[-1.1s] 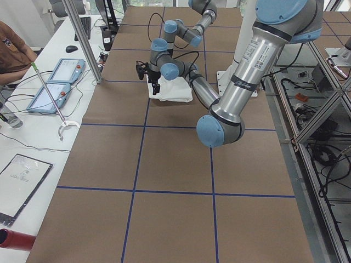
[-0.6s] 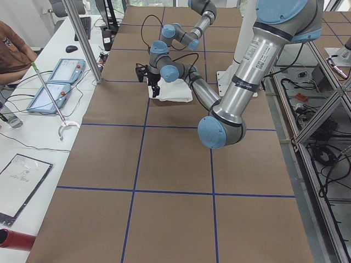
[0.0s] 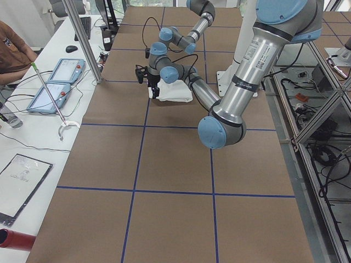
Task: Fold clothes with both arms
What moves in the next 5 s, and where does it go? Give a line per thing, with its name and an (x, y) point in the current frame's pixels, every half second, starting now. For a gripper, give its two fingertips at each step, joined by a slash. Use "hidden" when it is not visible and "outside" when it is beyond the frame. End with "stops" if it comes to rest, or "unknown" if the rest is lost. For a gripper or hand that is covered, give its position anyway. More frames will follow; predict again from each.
robot's left gripper: (154, 98)/(150, 88) (154, 98)/(150, 87) (154, 97)/(150, 86) (154, 97)/(150, 86) (154, 97)/(150, 86) (154, 97)/(150, 86) (154, 97)/(150, 86) (149, 100)/(147, 88) (133, 117)/(136, 104) (125, 149)/(132, 134) (134, 179)/(144, 162)
robot's right gripper: (155, 79)/(155, 72) (155, 79)/(156, 73) (156, 78)/(157, 73) (156, 77)/(156, 75) (154, 74)/(154, 74) (153, 70)/(153, 70) (147, 66)/(148, 61) (137, 49)/(139, 41) (138, 24)/(137, 18) (147, 6)/(146, 2) (162, 1)/outside

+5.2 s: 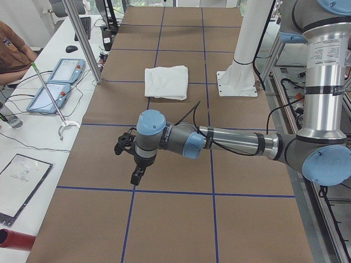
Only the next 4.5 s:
robot's left gripper: (137, 183)/(146, 166) (146, 196)/(154, 177) (153, 195)/(158, 175) (154, 193)/(159, 174) (153, 194)/(159, 174) (154, 193)/(157, 173) stops
robot's right gripper: (166, 2)/outside (169, 7)/(169, 3) (170, 8)/(170, 4) (171, 3)/outside (172, 4)/outside stops

